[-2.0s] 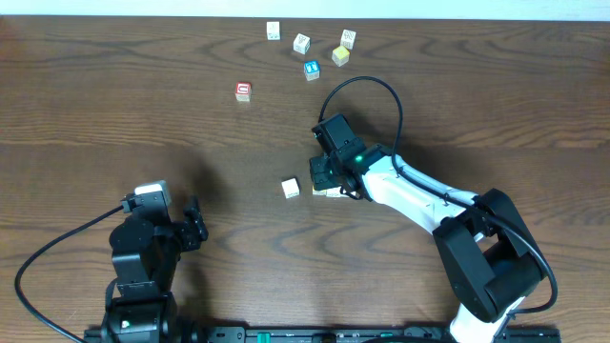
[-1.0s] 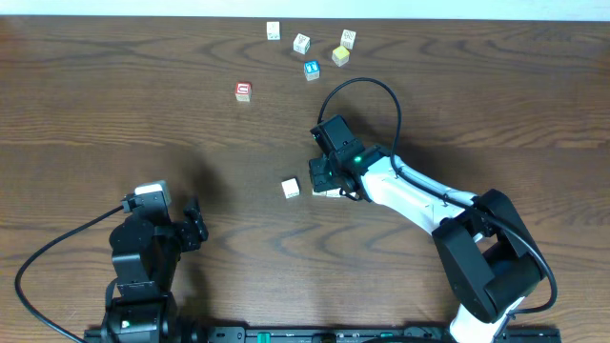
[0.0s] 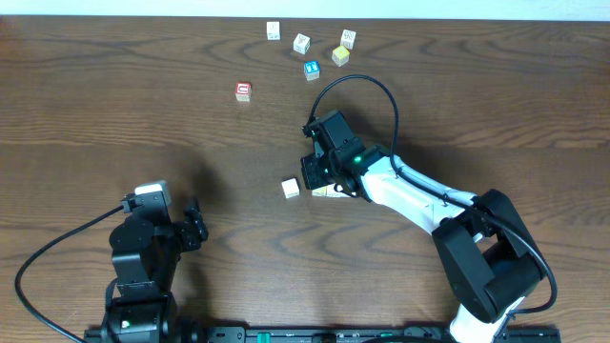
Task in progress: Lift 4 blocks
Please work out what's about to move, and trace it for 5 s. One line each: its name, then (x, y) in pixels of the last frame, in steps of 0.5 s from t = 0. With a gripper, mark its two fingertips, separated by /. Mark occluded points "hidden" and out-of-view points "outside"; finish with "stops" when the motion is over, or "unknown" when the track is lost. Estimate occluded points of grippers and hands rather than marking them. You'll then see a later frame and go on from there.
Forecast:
robot's left gripper: (158, 203)/(195, 197) (154, 194)/(192, 189) (175, 138)/(215, 138) (238, 153)/(260, 154) (260, 200)/(275, 197) (270, 192)/(271, 192) (273, 191)/(275, 191) (279, 185)/(280, 185) stops
robot's right gripper: (309, 169)/(309, 169) (336, 107)/(340, 106) (492, 107)/(501, 109) (461, 131)/(471, 132) (456, 151)/(459, 151) (453, 151)/(453, 151) (444, 152)/(444, 152) stops

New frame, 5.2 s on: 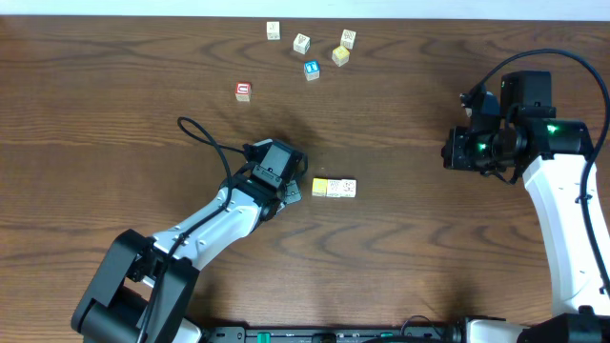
robot's left gripper: (281, 186)/(282, 185) (289, 183)/(290, 182) (291, 182)/(292, 182) (291, 178)/(293, 178) (289, 177)/(291, 177) (290, 179)/(292, 179) (293, 176)/(294, 176) stops

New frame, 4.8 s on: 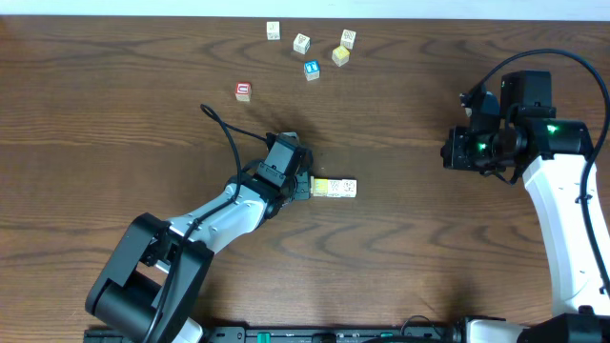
robot's left gripper: (298, 176)/(299, 176) (295, 174)/(296, 174) (284, 165)/(285, 165) (294, 150)/(295, 150) (304, 159)/(305, 159) (303, 164)/(305, 164) stops

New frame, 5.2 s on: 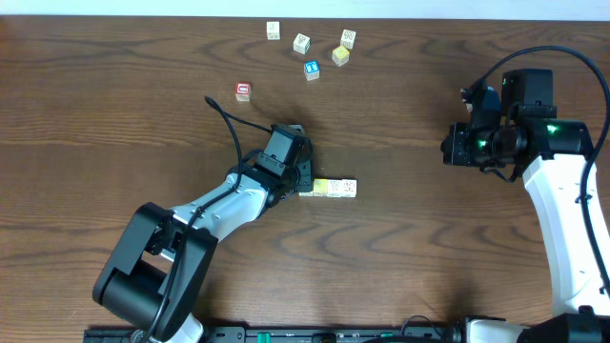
robot's left gripper: (304, 170)/(305, 170) (304, 164)/(305, 164) (266, 144)/(267, 144) (203, 153)/(205, 153) (225, 173)/(226, 173) (265, 186)/(266, 186) (273, 191)/(274, 191) (280, 189)/(282, 189) (282, 189)/(283, 189) (283, 185)/(285, 185) (284, 183)/(285, 183)
robot's right gripper: (443, 146)/(443, 146) (443, 146)/(443, 146) (436, 136)/(436, 136) (477, 151)/(477, 151) (450, 173)/(450, 173) (384, 185)/(384, 185) (369, 192)/(369, 192) (372, 189)/(372, 189) (370, 189)/(370, 189) (369, 184)/(369, 184) (356, 187)/(356, 187)

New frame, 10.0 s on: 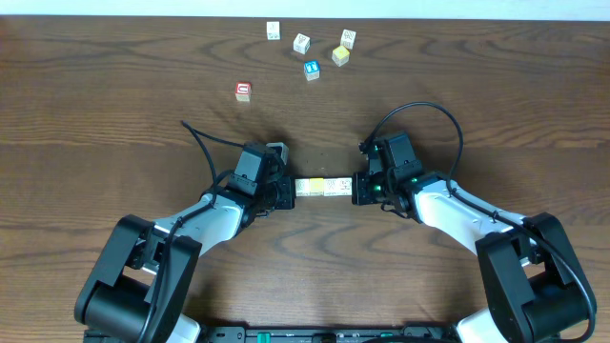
plain white block: (302, 188) (300, 186) (300, 185) (300, 185) (299, 184) (295, 183) stops
yellow-topped block: (316, 187) (315, 186) (314, 185) (314, 184) (313, 183) (309, 182) (308, 182) stops
white picture block: (331, 187) (329, 185) (328, 184) (328, 184) (327, 182) (323, 181) (322, 181) stops
white picture block: (345, 187) (343, 185) (343, 184) (342, 183) (341, 180) (337, 181) (336, 181) (336, 181) (336, 181) (335, 178) (334, 175)
robot's right gripper: (352, 186)/(352, 186) (350, 184)/(350, 184) (348, 183)/(348, 183) (349, 183)/(349, 183) (347, 180)/(347, 180) (343, 180)/(343, 180) (343, 181)/(343, 181) (343, 180)/(343, 180) (343, 180)/(343, 180) (341, 176)/(341, 176) (341, 175)/(341, 175)

